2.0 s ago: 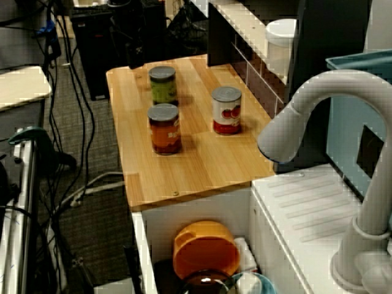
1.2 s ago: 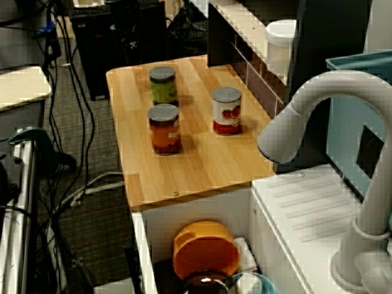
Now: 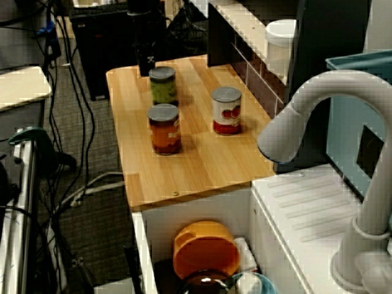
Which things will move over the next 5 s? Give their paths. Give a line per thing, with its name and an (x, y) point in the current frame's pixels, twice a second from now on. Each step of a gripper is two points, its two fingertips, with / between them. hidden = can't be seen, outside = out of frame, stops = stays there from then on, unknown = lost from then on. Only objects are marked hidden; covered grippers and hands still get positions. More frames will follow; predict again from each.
green can: (164, 87) (164, 88) (168, 94) (175, 105) stops
black robot gripper: (147, 75)/(145, 60) (149, 77)/(152, 62) (153, 84)/(160, 68) (148, 105)/(160, 86) (147, 104)/(154, 85) (123, 102)/(118, 85) (88, 131)/(85, 109) (89, 147)/(86, 122) (107, 163)/(96, 138) (133, 162)/(115, 142) (158, 162)/(135, 145)

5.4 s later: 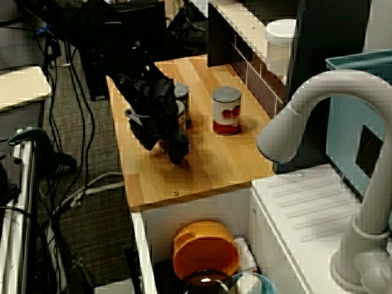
green can: (176, 107) (176, 106) (174, 102) (172, 97) (168, 92) (166, 90) stops
orange can: (171, 126) (174, 122) (183, 116) (190, 107) (191, 100) (189, 96) stops
black robot gripper: (178, 162)/(150, 148) (180, 149)/(153, 137) (189, 141)/(161, 130) (198, 134)/(170, 125) (197, 128)/(169, 119) (190, 122)/(162, 114) (184, 117)/(157, 108) (168, 104)/(145, 94) (156, 79)/(138, 69) (154, 54)/(138, 45) (160, 56)/(146, 48)

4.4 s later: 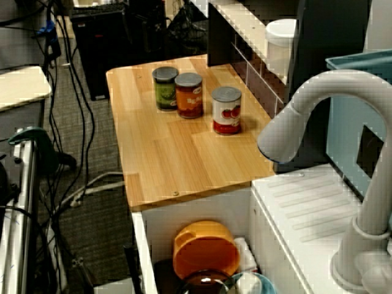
orange can: (189, 96) (189, 96) (189, 96) (189, 96) (189, 96) (183, 100) stops
black robot gripper: (153, 54)/(136, 45) (159, 56)/(144, 47) (173, 64)/(155, 55) (188, 74)/(167, 65) (203, 84)/(179, 74) (194, 81)/(171, 72) (189, 78)/(168, 69) (185, 74)/(164, 67) (182, 70)/(161, 64) (182, 70)/(158, 66) (183, 73)/(156, 70)

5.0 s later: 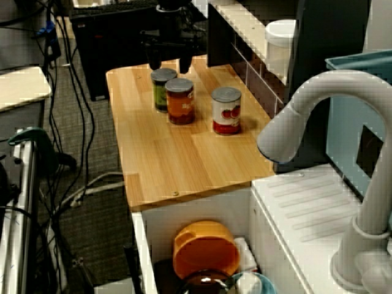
green can: (165, 90) (165, 90) (159, 97) (155, 104) (154, 105) (154, 105) (154, 105) (154, 105) (155, 110) (144, 119) (137, 125)
orange can: (180, 101) (180, 101) (182, 102) (183, 103) (183, 103) (183, 103) (183, 103) (183, 103) (184, 110) (186, 114) (187, 116)
black robot gripper: (183, 73)/(156, 70) (175, 75)/(146, 75) (163, 85)/(133, 88) (154, 94)/(122, 99) (153, 87)/(122, 93) (159, 85)/(129, 90) (170, 87)/(139, 91) (181, 89)/(149, 94) (173, 109)/(140, 114) (163, 120)/(128, 122) (157, 126)/(121, 126)

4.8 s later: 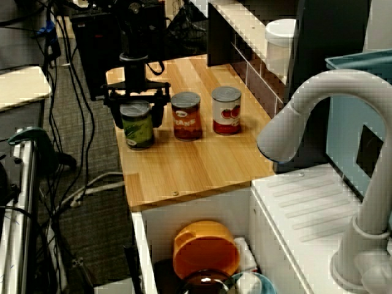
green can: (137, 125) (137, 125) (137, 125) (137, 125) (137, 125) (137, 125) (137, 125) (137, 125) (137, 125) (140, 125) (154, 126)
black robot gripper: (157, 126)/(121, 127) (157, 125)/(122, 125) (155, 120)/(121, 120) (150, 110)/(119, 111) (146, 101)/(126, 95) (128, 91)/(118, 79) (104, 108)/(105, 92) (92, 137)/(94, 114) (99, 157)/(99, 130) (120, 158)/(124, 131) (140, 151)/(143, 125)

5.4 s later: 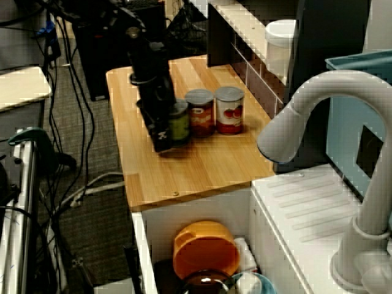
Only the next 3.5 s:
green can: (175, 123) (183, 120) stops
orange can: (200, 113) (207, 110) stops
black robot gripper: (164, 151)/(158, 125) (172, 147)/(164, 122) (165, 139)/(157, 116) (159, 122)/(149, 103) (160, 103)/(148, 90) (177, 101)/(162, 90) (188, 103)/(174, 91) (185, 99)/(173, 86)

